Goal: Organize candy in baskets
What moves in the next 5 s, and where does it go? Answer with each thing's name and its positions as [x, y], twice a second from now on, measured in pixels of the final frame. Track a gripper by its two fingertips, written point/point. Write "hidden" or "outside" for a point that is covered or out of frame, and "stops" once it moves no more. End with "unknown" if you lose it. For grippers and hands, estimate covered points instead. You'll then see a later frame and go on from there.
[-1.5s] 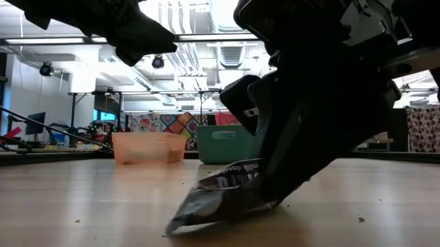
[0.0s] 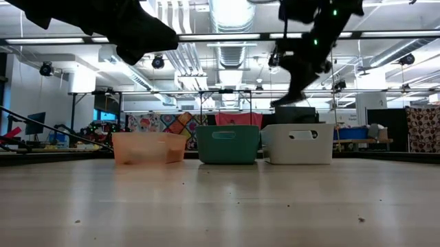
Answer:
robot's left gripper: [176, 44]/[174, 37] [176, 44]/[174, 37] [176, 45]/[174, 38] [170, 50]/[167, 45] [148, 23]/[141, 18] [131, 34]/[128, 31] [120, 40]/[120, 40] [113, 44]/[113, 44] [107, 50]/[107, 50] [109, 62]/[109, 62] [117, 75]/[117, 75]
robot's right gripper: [289, 94]/[290, 94] [298, 115]/[299, 115] [295, 115]/[299, 114] [284, 84]/[286, 85] [298, 50]/[298, 52] [311, 43]/[310, 45] [325, 54]/[324, 56] [339, 52]/[337, 54] [349, 55]/[347, 57] [347, 71]/[345, 72] [348, 74]/[346, 75]

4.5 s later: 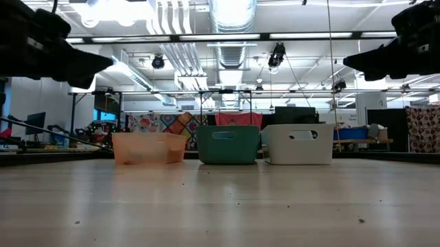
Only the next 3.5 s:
robot's left gripper: [109, 62]/[109, 62] [117, 75]/[117, 75] [118, 79]/[118, 79] [118, 83]/[118, 83] [119, 86]/[119, 86] stops
robot's right gripper: [347, 71]/[345, 72] [348, 74]/[346, 75] [348, 73]/[346, 74] [348, 71]/[346, 75] [347, 69]/[345, 73] [345, 77]/[343, 79] [351, 87]/[348, 88] [350, 87]/[348, 89]

